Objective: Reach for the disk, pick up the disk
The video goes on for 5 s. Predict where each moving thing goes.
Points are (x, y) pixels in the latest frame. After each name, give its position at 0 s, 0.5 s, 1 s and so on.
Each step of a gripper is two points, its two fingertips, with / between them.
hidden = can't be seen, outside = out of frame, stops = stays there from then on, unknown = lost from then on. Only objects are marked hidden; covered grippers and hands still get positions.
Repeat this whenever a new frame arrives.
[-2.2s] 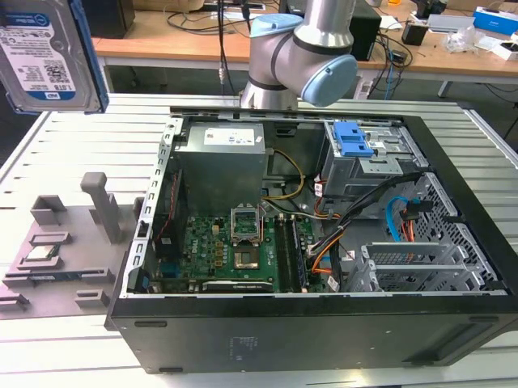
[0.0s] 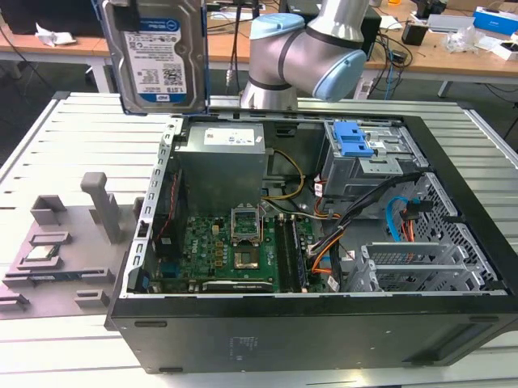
hard disk in blue caddy: (155, 48) (177, 48) (198, 48) (221, 49) (243, 49) (265, 50) (287, 50) (298, 51) (302, 51) (305, 53) (305, 56)
black two-finger gripper: (127, 29)/(130, 22) (150, 30)/(153, 23) (173, 31)/(176, 23) (197, 32)/(199, 24) (222, 33)/(223, 25) (246, 33)/(246, 26) (270, 34)/(270, 26) (282, 35)/(281, 27) (285, 36)/(285, 28) (287, 38)/(286, 29) (287, 40)/(286, 32)

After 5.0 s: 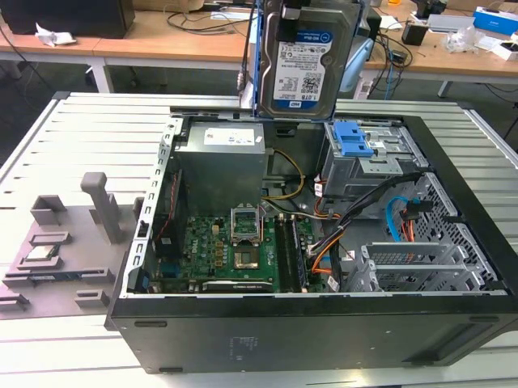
hard disk in blue caddy: (305, 56) (307, 63) (309, 70) (312, 78) (315, 86) (317, 93) (320, 99) (322, 106) (324, 112) (327, 119) (329, 125)
black two-finger gripper: (287, 40)/(286, 32) (288, 47)/(287, 39) (290, 55)/(289, 46) (292, 64)/(291, 54) (294, 72)/(293, 62) (296, 79)/(295, 69) (297, 86)/(296, 75) (299, 92)/(298, 82) (301, 99)/(300, 88) (303, 106)/(301, 94) (305, 113)/(303, 101)

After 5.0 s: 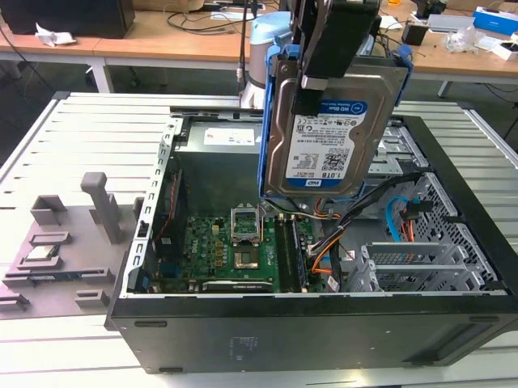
hard disk in blue caddy: (329, 125) (330, 130) (333, 137) (335, 143) (338, 150) (341, 157) (343, 163) (346, 170) (349, 178) (352, 185) (365, 188)
black two-finger gripper: (305, 113)/(303, 101) (307, 118)/(305, 106) (309, 125)/(307, 113) (311, 133)/(309, 120) (313, 140)/(311, 127) (315, 148)/(313, 134) (318, 156)/(316, 141) (320, 163)/(318, 148) (322, 172)/(320, 156) (324, 180)/(322, 163) (340, 183)/(337, 166)

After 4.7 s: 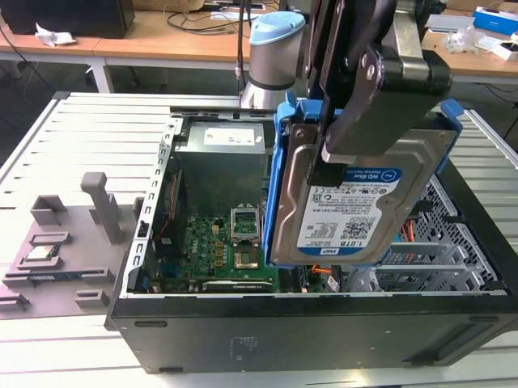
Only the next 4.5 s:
hard disk in blue caddy: (353, 188) (372, 187) (392, 186) (411, 184) (431, 183) (448, 183) (464, 183) (477, 183) (479, 188) (481, 190)
black two-finger gripper: (325, 183)/(323, 167) (349, 182)/(346, 165) (374, 181)/(369, 164) (398, 180)/(392, 163) (422, 178)/(415, 161) (441, 178)/(433, 161) (457, 178)/(449, 161) (471, 179)/(462, 163) (473, 183)/(464, 167) (474, 185)/(465, 170)

